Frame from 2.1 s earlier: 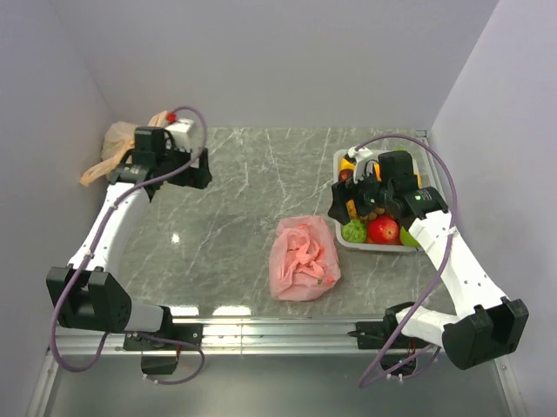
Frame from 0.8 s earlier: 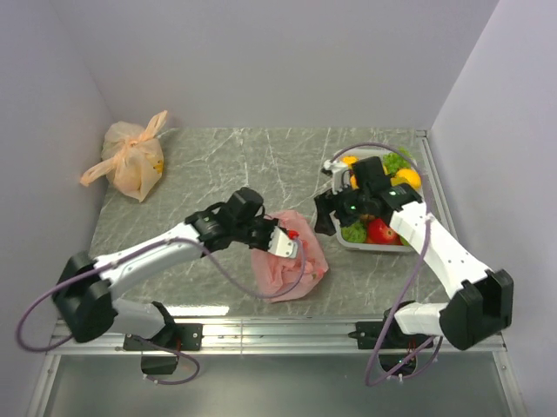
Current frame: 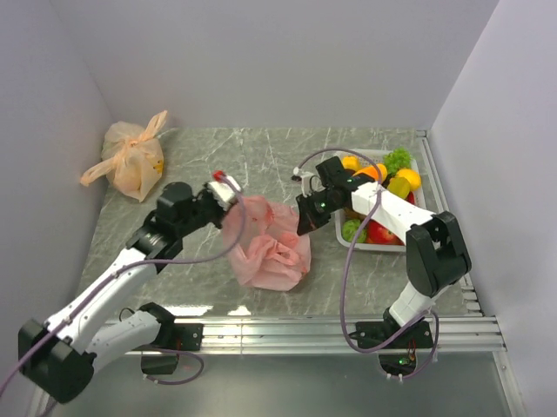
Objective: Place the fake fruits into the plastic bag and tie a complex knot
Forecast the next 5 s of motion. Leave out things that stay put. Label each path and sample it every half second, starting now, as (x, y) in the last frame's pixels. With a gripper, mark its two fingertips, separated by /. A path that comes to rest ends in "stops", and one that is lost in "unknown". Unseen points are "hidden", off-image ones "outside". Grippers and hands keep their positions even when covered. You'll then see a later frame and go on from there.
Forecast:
pink plastic bag: (267, 243) (266, 221) (265, 216) (264, 213) (262, 200) (255, 200) (243, 203) (245, 193) (243, 193) (243, 190) (246, 189)
robot's left gripper: (239, 198)/(239, 198) (199, 214)/(210, 217) (225, 186)/(237, 217) (249, 212)/(249, 217) (204, 261)/(204, 261) (222, 208)/(226, 231) (207, 200)/(218, 219) (228, 209)/(228, 209) (235, 195)/(235, 195) (226, 187)/(226, 187) (198, 203)/(201, 203)
robot's right gripper: (299, 233)/(299, 233) (306, 202)/(306, 202) (299, 205)/(299, 205) (298, 201)/(298, 201) (303, 184)/(303, 184) (288, 171)/(288, 171) (275, 175)/(275, 175) (264, 150)/(281, 142) (272, 205)/(290, 199) (265, 223)/(270, 221) (300, 201)/(300, 201)

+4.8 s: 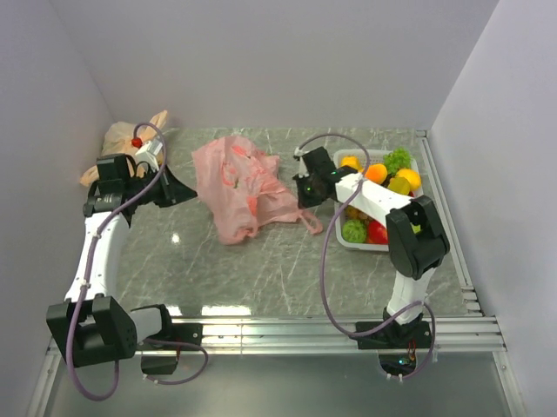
pink plastic bag: (245, 189) (248, 191) (246, 192) (250, 188) (252, 194) (248, 202) (250, 216) (257, 221) (265, 202) (268, 199) (270, 200)
robot's left gripper: (197, 193)/(197, 193) (220, 202)/(239, 213) (218, 203)/(243, 212) (229, 212)/(229, 212) (200, 211)/(202, 213) (229, 189)/(242, 216) (234, 205)/(235, 206) (247, 215)/(247, 215) (251, 204)/(251, 204) (258, 206)/(258, 206) (258, 207)/(258, 207)
robot's right gripper: (299, 207)/(299, 207) (278, 218)/(278, 218) (261, 210)/(282, 202) (273, 217)/(285, 214) (293, 206)/(293, 206) (277, 204)/(277, 204) (273, 213)/(273, 213) (275, 168)/(287, 164) (333, 142)/(353, 134) (363, 173)/(385, 161) (372, 180)/(382, 158)

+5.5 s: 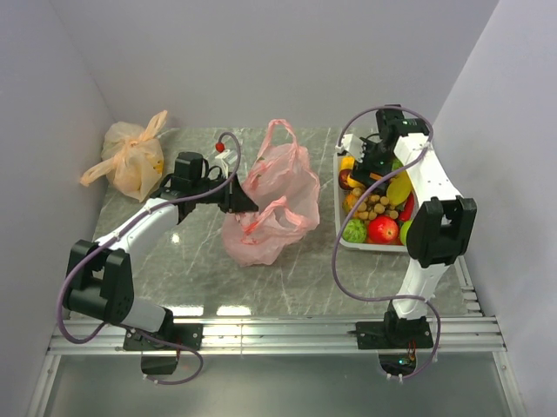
orange-yellow mango: (368, 176) (368, 176) (355, 163) (298, 155) (264, 206) (262, 225) (264, 229) hidden hidden hidden hidden
tan longan bunch: (374, 204) (374, 204) (374, 204) (374, 204) (374, 204) (374, 204) (374, 204) (374, 204) (376, 205) (375, 201) (367, 173)
yellow starfruit: (399, 189) (400, 191) (401, 191) hidden (401, 191) (401, 191) (401, 191) (401, 191) (409, 202) (416, 207) (419, 208)
robot's left gripper: (258, 208)/(258, 208) (258, 210)/(258, 210) (257, 210)/(257, 210) (260, 207)/(260, 207) (254, 200)/(254, 200) (247, 203)/(247, 203) (250, 208)/(250, 208) stops
robot's right gripper: (369, 190)/(374, 168) (366, 190)/(370, 173) (365, 164)/(375, 145) (296, 167)/(307, 149) (262, 237)/(275, 216) (277, 241)/(290, 216) (267, 199)/(283, 172) (350, 183)/(373, 167) (359, 212)/(379, 196) (365, 191)/(365, 191) (363, 161)/(365, 160)

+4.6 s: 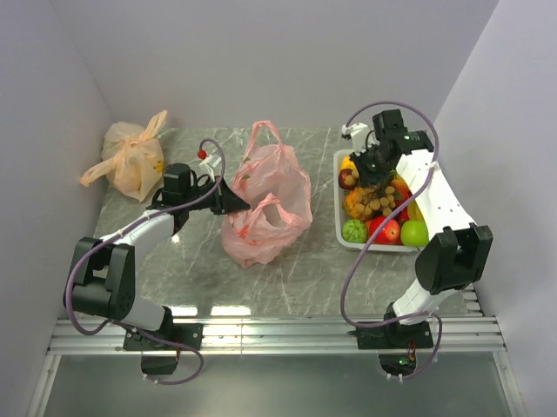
tan longan bunch: (375, 199) (359, 164) (319, 153) (268, 197) (272, 214) stops
yellow starfruit: (417, 208) (419, 208) (419, 208) (419, 208) hidden (419, 208) (419, 208) (419, 203) (416, 189) (359, 159) (283, 187)
robot's right gripper: (364, 185)/(364, 184) (362, 153)/(364, 152) (304, 135)/(305, 133) (254, 193)/(259, 185) (263, 175)/(276, 156) (399, 156)/(423, 154) (418, 202)/(440, 206) (407, 210)/(425, 212) (410, 204)/(423, 206) (367, 155)/(377, 152) (274, 185)/(284, 171)

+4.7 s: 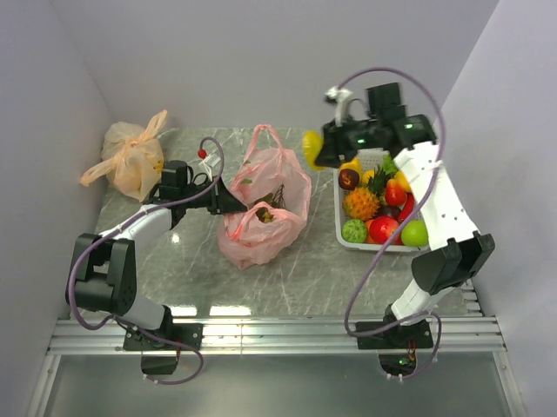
yellow starfruit: (314, 149) (263, 211) (254, 209) stops
green apple: (415, 234) hidden (415, 234) (415, 234) (392, 217) (352, 188) (312, 159) (273, 192) hidden hidden hidden
robot's right gripper: (316, 162)/(324, 154) (271, 193)/(286, 173) (375, 194)/(400, 182) (405, 232)/(433, 227) (403, 237)/(430, 231) (407, 233)/(431, 227) (342, 160)/(361, 144) (259, 213)/(271, 196) (267, 224)/(281, 202) (368, 185)/(391, 171) (382, 226)/(407, 216)

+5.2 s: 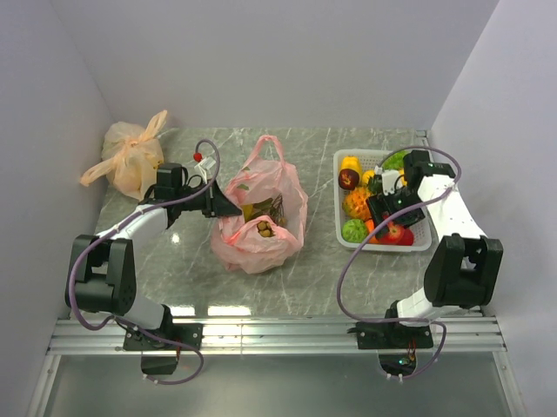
bright red apple: (389, 230) (367, 190) (273, 174) (267, 197) (260, 221) (259, 228) stops
dark maroon fruit: (348, 179) (348, 179) (348, 179) (348, 179) (348, 179) (348, 179) (348, 179) (344, 162) (310, 136) (273, 214) (280, 216)
robot's right gripper: (377, 237)/(401, 229) (365, 180)/(386, 171) (257, 199)/(270, 180) (254, 218)/(270, 196) (322, 146)/(345, 136) (342, 177)/(361, 160) (344, 192)/(358, 172) (346, 188)/(356, 174) (307, 148)/(318, 131) (265, 227)/(270, 210) (265, 198)/(276, 172)

